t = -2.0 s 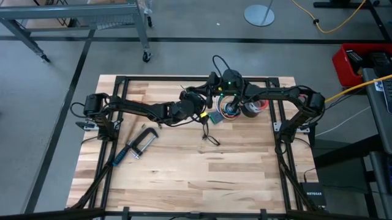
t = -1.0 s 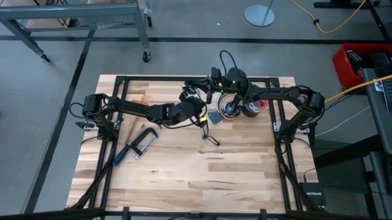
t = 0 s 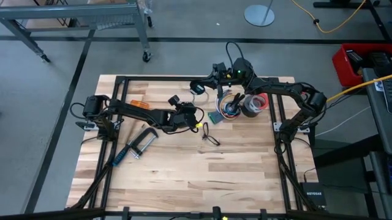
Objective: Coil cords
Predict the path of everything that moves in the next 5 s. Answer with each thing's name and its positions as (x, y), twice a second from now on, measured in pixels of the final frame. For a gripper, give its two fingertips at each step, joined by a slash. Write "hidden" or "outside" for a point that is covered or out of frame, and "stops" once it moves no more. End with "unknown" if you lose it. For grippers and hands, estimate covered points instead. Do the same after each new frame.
black spool of green wire: (197, 89) (198, 89) (210, 87) (221, 86) (218, 88) (206, 99) (198, 96) (198, 92) stops
robot's left gripper: (191, 103)/(193, 105) (189, 104)/(192, 106) (172, 107)/(175, 110) (152, 103)/(155, 106) (168, 108)/(171, 111) (180, 108)/(182, 111) (201, 107)/(203, 110) (214, 111)/(216, 114) (215, 111)/(217, 115) (218, 111)/(220, 115) (218, 113)/(219, 115)
robot's right gripper: (199, 81)/(199, 81) (199, 82)/(199, 82) (207, 80)/(207, 80) (220, 78)/(220, 78) (217, 81)/(217, 81) (206, 92)/(206, 92) (200, 88)/(200, 88) (201, 84)/(201, 84) stops

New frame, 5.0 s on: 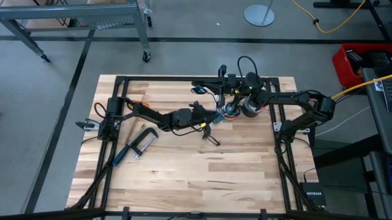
black spool of green wire: (198, 90) (199, 91) (205, 96) (210, 102) (214, 103) (215, 104) (214, 102) (206, 99) (197, 95) (194, 94) (193, 95)
robot's left gripper: (218, 113)/(219, 115) (215, 113)/(215, 113) (201, 114)/(201, 114) (193, 115)/(193, 115) (192, 111)/(192, 111) (197, 105)/(197, 105) (205, 105)/(205, 105) (206, 99)/(206, 99) (207, 104)/(207, 104) (203, 108)/(203, 108) (196, 110)/(196, 110)
robot's right gripper: (202, 82)/(202, 82) (202, 82)/(202, 82) (208, 86)/(208, 86) (211, 96)/(211, 96) (215, 98)/(215, 98) (216, 98)/(216, 98) (216, 96)/(216, 96) (206, 94)/(206, 94) (199, 89)/(199, 89) (196, 85)/(196, 85) (195, 89)/(195, 89)

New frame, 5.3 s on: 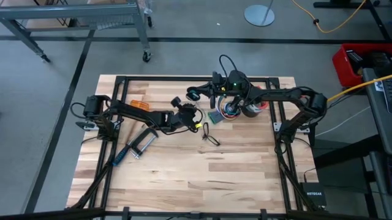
black spool of green wire: (193, 95) (197, 87) (197, 89) (197, 90) (198, 90) (203, 96) (204, 99) (200, 97) (197, 95) (193, 94) (192, 93)
robot's left gripper: (195, 106)/(196, 107) (193, 105)/(196, 108) (193, 105)/(196, 108) (193, 105)/(196, 107) (194, 107)/(195, 107) (186, 109)/(186, 109) (182, 103)/(182, 103) (199, 100)/(199, 100) (205, 104)/(205, 104) (202, 107)/(202, 107) (196, 103)/(196, 103)
robot's right gripper: (195, 88)/(195, 88) (199, 80)/(199, 80) (200, 81)/(200, 81) (199, 83)/(199, 83) (199, 83)/(199, 83) (204, 89)/(204, 89) (206, 100)/(206, 100) (204, 96)/(204, 96) (198, 89)/(198, 89) (196, 86)/(196, 86) (195, 87)/(195, 87)

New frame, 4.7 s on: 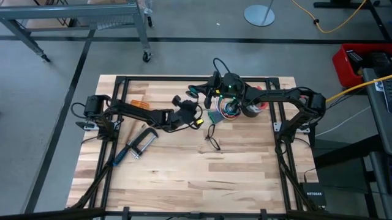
black spool of green wire: (192, 94) (192, 92) (192, 92) (191, 92) (191, 92) (190, 93) (190, 94) (190, 95) (190, 95) (197, 98) (200, 105)
robot's left gripper: (198, 105)/(198, 106) (195, 103)/(196, 103) (193, 102)/(197, 105) (197, 106)/(200, 110) (202, 109)/(206, 113) (206, 112)/(209, 116) (206, 111)/(209, 115) (206, 112)/(208, 114) (206, 113)/(206, 113) (195, 114)/(195, 114) (188, 113)/(188, 113)
robot's right gripper: (196, 86)/(196, 86) (195, 87)/(195, 87) (195, 86)/(195, 86) (195, 85)/(195, 85) (193, 85)/(193, 85) (193, 85)/(193, 85) (192, 87)/(192, 87) (192, 88)/(192, 88) (192, 87)/(192, 87) (198, 92)/(198, 92) (204, 103)/(204, 103)

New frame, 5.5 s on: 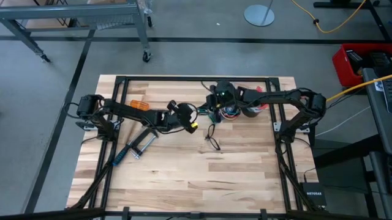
black spool of green wire: (203, 111) (199, 109) (195, 107) (194, 103) (193, 102) (193, 102) (192, 103) (191, 103) (191, 103) (192, 102) (191, 97)
robot's left gripper: (192, 111)/(192, 111) (201, 110)/(201, 110) (202, 110)/(202, 110) (201, 114)/(201, 114) (200, 113)/(200, 113) (200, 113)/(200, 113) (200, 113)/(201, 115) (200, 114)/(200, 114) (195, 113)/(195, 113) stops
robot's right gripper: (202, 108)/(202, 108) (199, 105)/(199, 105) (193, 102)/(193, 102) (195, 97)/(195, 97) (194, 98)/(194, 98) (194, 98)/(194, 98) (193, 97)/(193, 97) (191, 99)/(191, 99) (193, 98)/(193, 98) (192, 96)/(192, 96) (193, 92)/(193, 92)

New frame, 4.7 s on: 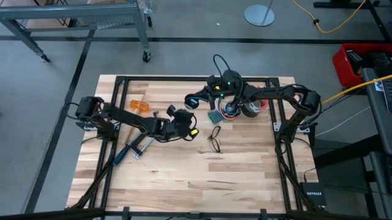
black spool of green wire: (192, 102) (191, 95) (189, 94) (189, 91) (188, 90) (189, 89) (192, 94) (196, 100) (198, 105) (197, 106) (195, 103)
robot's left gripper: (194, 113)/(194, 113) (194, 114)/(195, 115) (198, 106)/(203, 109) (201, 106)/(204, 109) (201, 107)/(204, 109) (202, 109)/(202, 109) (192, 109)/(192, 109) (176, 109)/(176, 109) (180, 107)/(180, 107) (195, 105)/(195, 105) (199, 107)/(199, 107)
robot's right gripper: (193, 96)/(193, 96) (192, 90)/(192, 90) (191, 88)/(191, 88) (191, 84)/(191, 84) (190, 84)/(190, 84) (191, 83)/(191, 83) (195, 79)/(195, 79) (197, 94)/(197, 94) (197, 105)/(197, 105) (195, 102)/(195, 102) (192, 98)/(192, 98)

